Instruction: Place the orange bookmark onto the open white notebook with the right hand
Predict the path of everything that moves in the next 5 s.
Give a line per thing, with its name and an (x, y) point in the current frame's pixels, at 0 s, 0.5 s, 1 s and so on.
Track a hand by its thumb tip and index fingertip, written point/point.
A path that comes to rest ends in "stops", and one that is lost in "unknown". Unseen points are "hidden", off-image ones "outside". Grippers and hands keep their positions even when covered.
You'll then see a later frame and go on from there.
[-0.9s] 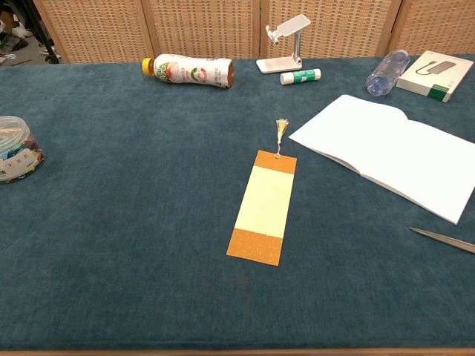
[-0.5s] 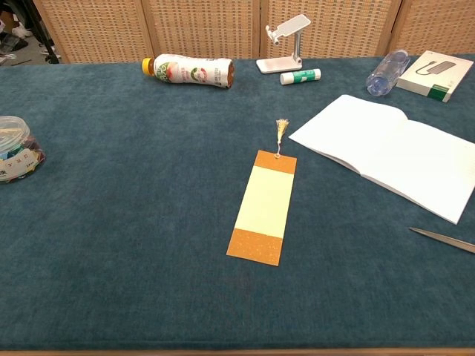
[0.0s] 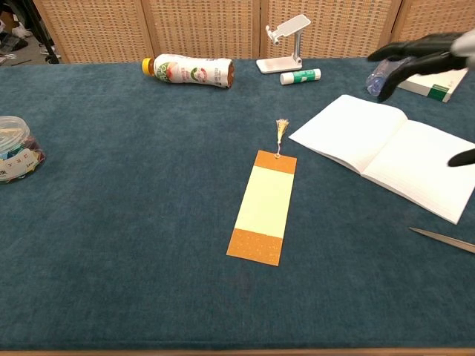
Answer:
orange bookmark with tassel: (265, 204) (265, 204) (265, 204) (265, 204) (265, 204) (265, 204) (265, 204) (268, 202) (245, 162) (317, 63) (384, 34)
right robot hand: (449, 163)/(380, 99) (322, 201)/(259, 168) (297, 210)/(243, 185) (299, 214)/(245, 194) (301, 219)/(247, 202) (292, 221)/(242, 204) (289, 223)/(240, 210) (288, 223)/(243, 210) (264, 191)/(218, 171) (329, 90)/(290, 64) (390, 60)/(355, 34)

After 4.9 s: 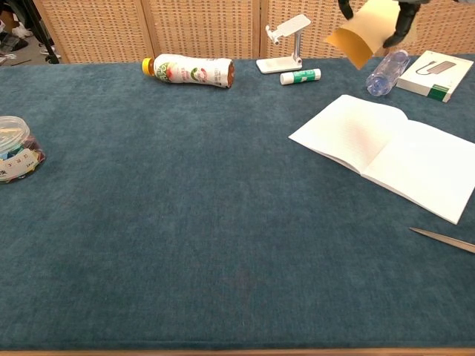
orange bookmark with tassel: (379, 19) (401, 97) (407, 125) (408, 136) (407, 146) (404, 147) (406, 148) (404, 150) stops
right robot hand: (384, 45)/(350, 18) (413, 117)/(376, 99) (422, 140)/(385, 123) (424, 150)/(386, 133) (424, 160)/(385, 143) (422, 162)/(383, 145) (426, 162)/(386, 144) (425, 164)/(381, 144) (424, 157)/(373, 134) (444, 142)/(393, 106) (470, 129)/(422, 79)

